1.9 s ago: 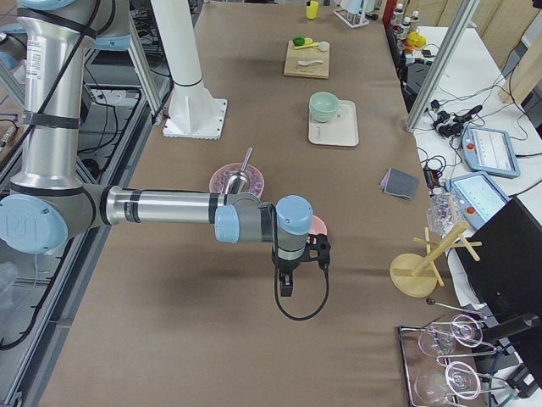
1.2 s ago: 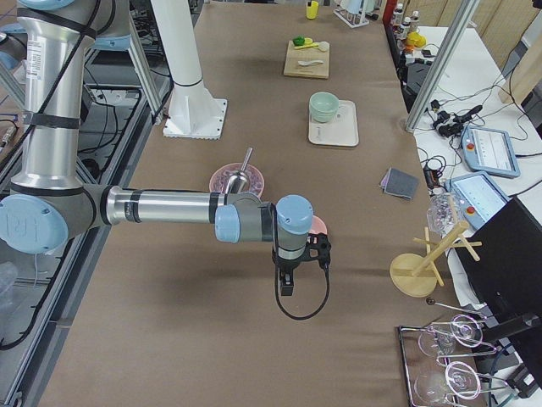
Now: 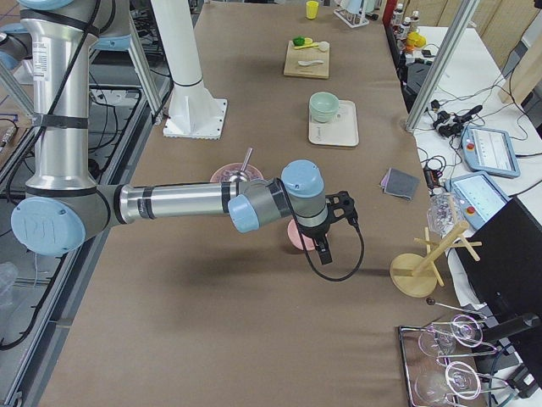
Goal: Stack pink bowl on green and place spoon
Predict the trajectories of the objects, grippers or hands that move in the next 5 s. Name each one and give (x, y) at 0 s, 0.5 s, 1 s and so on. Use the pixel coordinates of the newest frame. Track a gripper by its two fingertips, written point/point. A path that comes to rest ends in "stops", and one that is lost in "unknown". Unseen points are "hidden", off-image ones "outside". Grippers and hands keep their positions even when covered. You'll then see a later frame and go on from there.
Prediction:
small pink bowl: (307, 232) (307, 232) (307, 232) (307, 232) (307, 232) (307, 232) (309, 231) (313, 227) (325, 191) (338, 152) (341, 126)
robot's left gripper: outside/(320, 2) outside/(325, 3) outside/(326, 5) (334, 2)/(326, 9) (334, 4)/(325, 12) (334, 6)/(325, 13) (333, 7)/(325, 14) stops
robot's right gripper: (316, 233)/(326, 260) (317, 232)/(327, 259) (316, 233)/(325, 259) (311, 228)/(315, 255) (312, 232)/(313, 256) (310, 243)/(311, 264) (313, 249)/(313, 254) (317, 244)/(317, 245) (336, 211)/(336, 212) (346, 167)/(346, 168) (337, 127)/(337, 127)

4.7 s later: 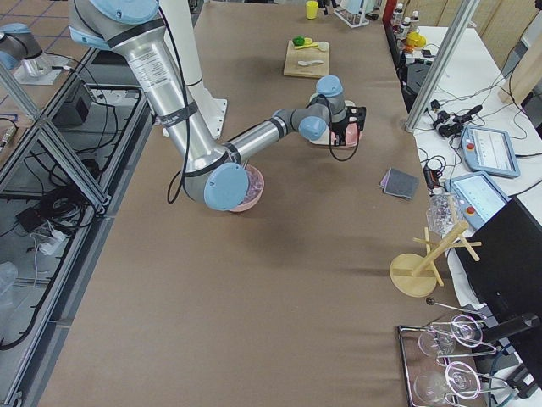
small pink bowl: (344, 133) (338, 119) (331, 105) (327, 96) (326, 98) stops
robot's left gripper: (332, 10)/(324, 17) (331, 12)/(323, 19) (331, 13)/(323, 20) (331, 14)/(323, 20) (331, 15)/(322, 21) (331, 15)/(322, 21) (331, 15)/(322, 21) (331, 16)/(323, 22) (325, 33)/(321, 37) (318, 52)/(318, 56) (314, 59)/(315, 64)
robot's right gripper: (344, 146)/(344, 147) (330, 112)/(330, 113) (321, 104)/(321, 104) (321, 104)/(321, 105) (321, 107)/(320, 108) (320, 108)/(320, 109) (321, 108)/(321, 109) (328, 102)/(324, 113) (333, 110)/(329, 125) (343, 130)/(341, 145) (353, 147)/(355, 165)

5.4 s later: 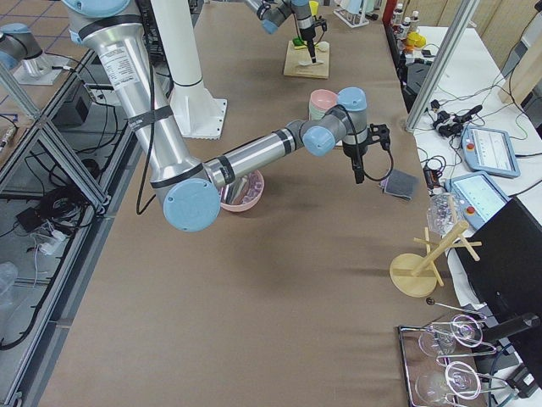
white spoon: (310, 63) (310, 63) (310, 63) (310, 63) (311, 63) (312, 64) (318, 70) (325, 77) (329, 85) (329, 97) (331, 103)
robot's left gripper: (310, 58)/(311, 65) (310, 55)/(310, 64) (311, 59)/(311, 66) (312, 63)/(312, 66) (312, 64)/(312, 65) (313, 65)/(313, 66) (322, 69)/(321, 70) (330, 75)/(330, 76) (334, 94)/(334, 95) (332, 104)/(332, 106) (331, 107)/(332, 109)
robot's right gripper: (356, 163)/(359, 183) (354, 177)/(359, 198) (352, 191)/(356, 212) (352, 196)/(356, 218) (352, 197)/(356, 219) (348, 205)/(351, 227) (327, 240)/(326, 264) (319, 253)/(316, 280) (317, 248)/(314, 275) stops

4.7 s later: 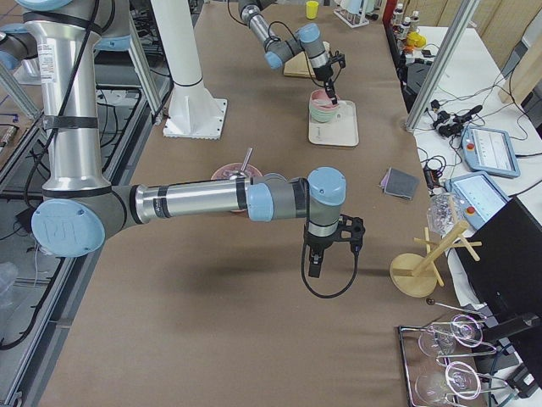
robot's left gripper: (332, 107)/(332, 108) (331, 107)/(331, 109) (330, 104)/(329, 110) (333, 94)/(331, 102) (333, 61)/(328, 70) (328, 32)/(321, 41) (315, 17)/(309, 26) (313, 1)/(310, 10) outside/(306, 3) stops
robot's right gripper: (317, 246)/(314, 273) (315, 247)/(312, 275) (313, 250)/(310, 278) (303, 259)/(305, 288) (294, 262)/(295, 291) stops

